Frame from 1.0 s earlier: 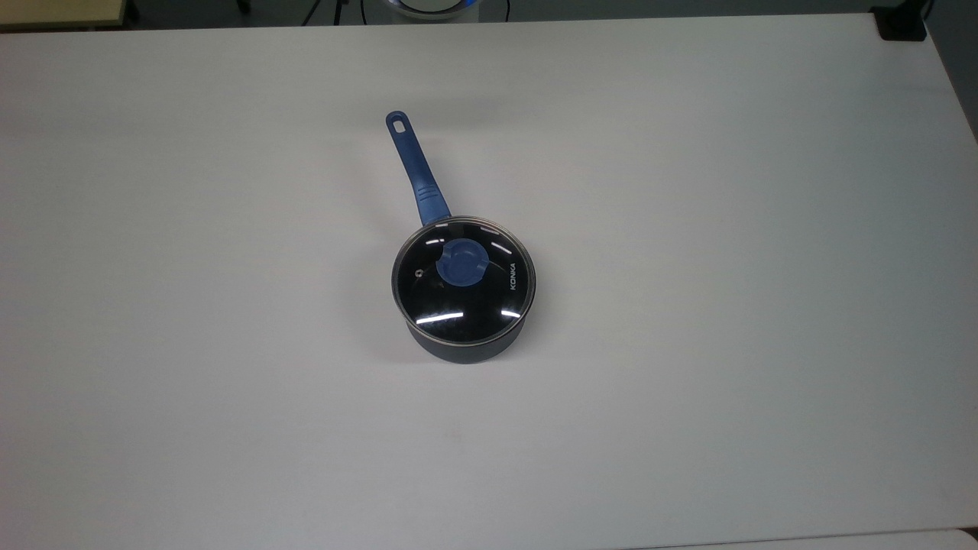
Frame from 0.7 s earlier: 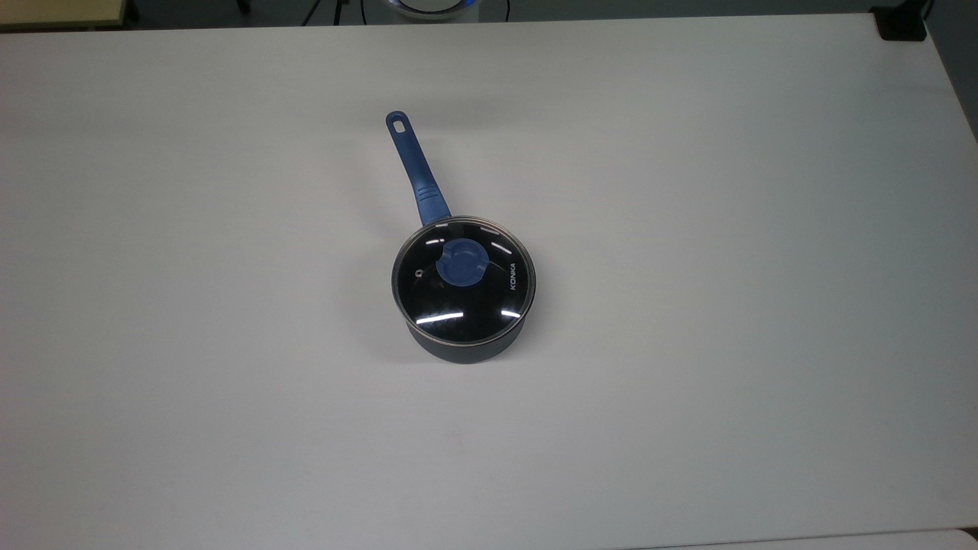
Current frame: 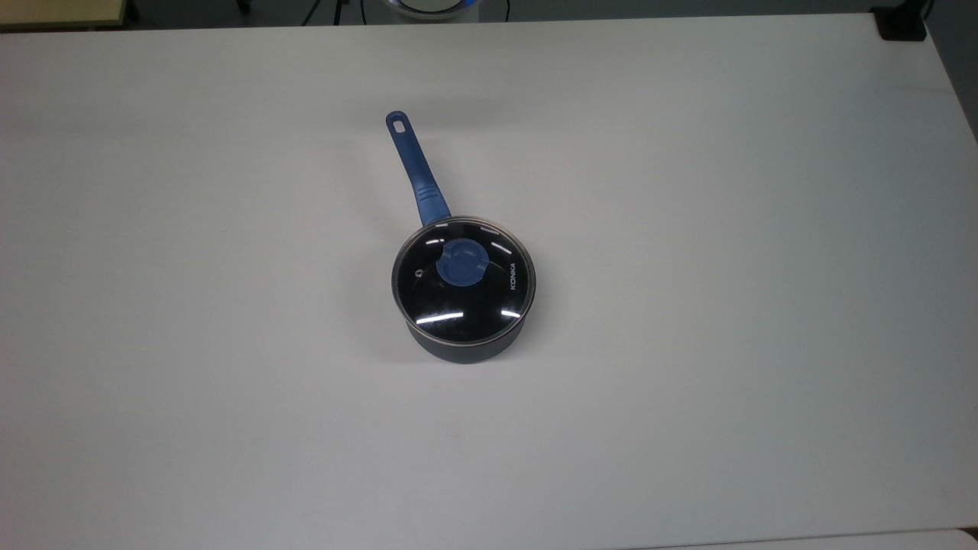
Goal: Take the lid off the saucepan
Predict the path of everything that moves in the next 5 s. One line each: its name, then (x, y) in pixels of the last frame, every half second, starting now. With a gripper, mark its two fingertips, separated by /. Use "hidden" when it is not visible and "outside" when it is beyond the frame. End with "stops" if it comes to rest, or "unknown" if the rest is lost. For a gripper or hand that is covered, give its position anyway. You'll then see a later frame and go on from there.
glass lid with blue knob: (463, 280) (463, 280) (463, 280) (463, 280) (467, 282) (471, 280) (468, 238) (467, 129) (389, 59) (332, 80) (330, 130)
black two-finger gripper: outside (280, 75)/(373, 86) (365, 183)/(450, 202) (416, 237)/(489, 261) (435, 254)/(496, 276) (443, 255)/(493, 272) (438, 214)/(491, 227) (442, 120)/(496, 119) (362, 50)/(417, 45) (307, 74)/(356, 65) (309, 128)/(352, 116)

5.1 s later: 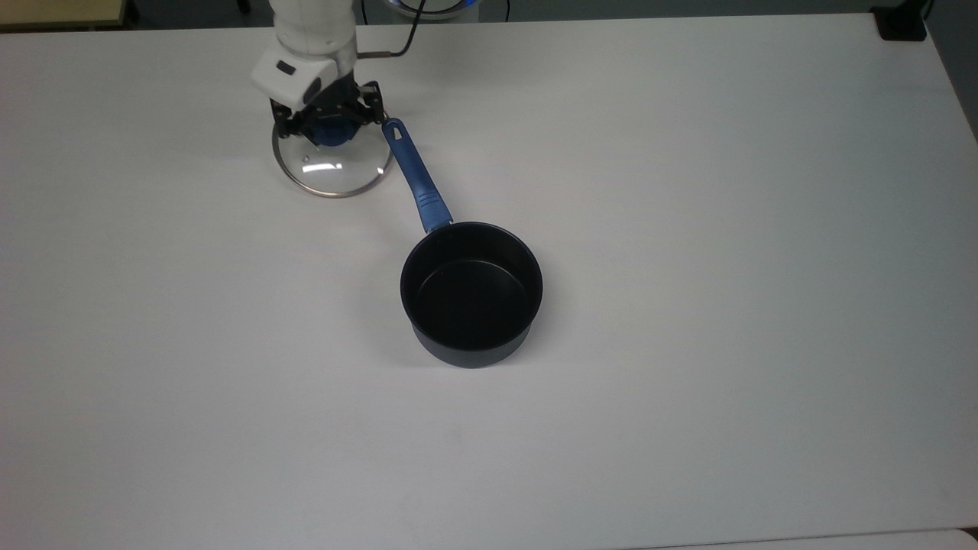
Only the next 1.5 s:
glass lid with blue knob: (333, 144) (353, 160) stops
dark saucepan with blue handle: (465, 280) (471, 290) (477, 301) (477, 301)
black two-finger gripper: (313, 142)/(355, 130) (318, 154)/(374, 144) (272, 114)/(354, 112) (234, 58)/(321, 64)

